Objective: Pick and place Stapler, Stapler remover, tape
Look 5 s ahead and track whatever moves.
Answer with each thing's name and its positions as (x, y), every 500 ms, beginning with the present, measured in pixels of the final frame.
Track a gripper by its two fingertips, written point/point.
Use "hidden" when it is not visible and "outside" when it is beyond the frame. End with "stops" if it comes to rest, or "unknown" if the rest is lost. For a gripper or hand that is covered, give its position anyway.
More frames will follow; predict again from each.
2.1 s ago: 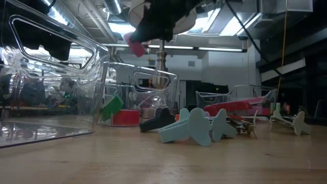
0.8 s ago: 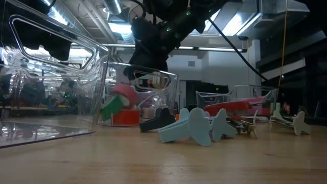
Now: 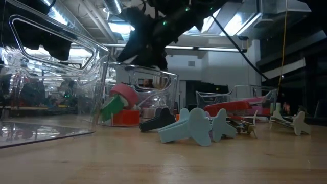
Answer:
robot's right gripper: (118, 61)/(126, 69) (148, 43)/(153, 53) (180, 42)/(183, 49) (189, 46)/(189, 51) (212, 69)/(209, 72) (229, 83)/(226, 85) (230, 93)/(224, 95) (210, 97)/(196, 92) (171, 113)/(173, 113) (183, 103)/(184, 107) (187, 124)/(189, 124)

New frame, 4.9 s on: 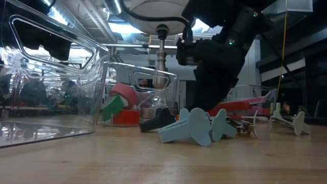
orange tape roll: (192, 121) (189, 119) (189, 118) (170, 69) (144, 43) (123, 55) (133, 71) (136, 97) (144, 108) stops
robot's right gripper: (191, 121)/(193, 121) (186, 126)/(188, 126) (192, 127)/(192, 127) (173, 81)/(173, 82) outside (104, 42)/(106, 42) (127, 68)/(129, 68) (128, 67)/(133, 69) (120, 59)/(128, 65) (98, 7)/(107, 19) outside

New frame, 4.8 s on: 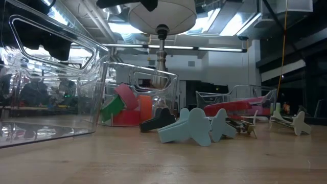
light blue staple remover: (186, 127) (186, 127) (186, 127) (186, 127) (186, 127) (186, 127) (183, 126) (178, 107) hidden hidden hidden
light blue staple remover: (221, 125) (221, 125) (221, 125) (221, 125) (221, 125) (221, 125) (216, 124) (200, 120) (165, 55) hidden hidden
black staple remover: (158, 121) (158, 121) (158, 121) (158, 121) (158, 121) (158, 121) (158, 121) (158, 121) (158, 121) (158, 121) (168, 121)
robot's right gripper: outside/(100, 4) outside outside (113, 12)/(118, 35) (163, 68)/(156, 72) (200, 117)/(185, 108) (195, 126)/(191, 123) (181, 102)/(181, 102) (166, 15)/(166, 15) outside outside

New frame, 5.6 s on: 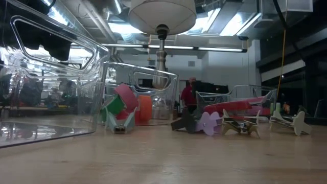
light blue staple remover: hidden (28, 32) (64, 105) (71, 112) stops
robot's right gripper: outside (37, 14)/(37, 14) (44, 46)/(51, 49) outside (185, 12)/(178, 25) (177, 102)/(176, 99) (183, 118)/(185, 115) (186, 116)/(186, 116) (192, 74)/(192, 74) (173, 13)/(173, 13) outside

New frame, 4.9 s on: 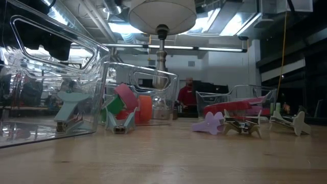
light blue staple remover: (121, 122) (121, 122) (121, 122) (121, 122) (121, 122) (121, 122) (121, 122) (121, 122) (119, 122) (121, 106) (125, 87)
black staple remover: hidden hidden (23, 51) (32, 118) (32, 118) (32, 118) (32, 118) (32, 118) (32, 118) (29, 118) (26, 118)
robot's right gripper: outside outside (25, 28)/(28, 30) (13, 17)/(24, 24) outside (143, 40)/(136, 42) (149, 94)/(143, 89) (145, 102)/(133, 89) (137, 122)/(126, 108) (130, 118)/(129, 117) (135, 113)/(135, 113)

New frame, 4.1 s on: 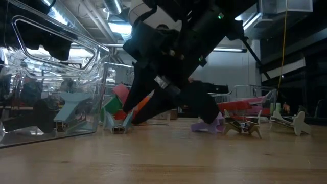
light blue staple remover: (72, 112) (69, 112) (66, 112) (63, 112) stops
light blue staple remover: (119, 122) (122, 102) (125, 83) (129, 64) (90, 12) hidden hidden (8, 117) stops
black staple remover: (32, 118) (28, 118) (25, 118) stops
robot's right gripper: (134, 123)/(126, 111) (130, 118)/(129, 118) (140, 107)/(140, 107) (146, 74)/(146, 74) (108, 24)/(108, 24) outside outside outside outside outside (160, 45)/(165, 52)

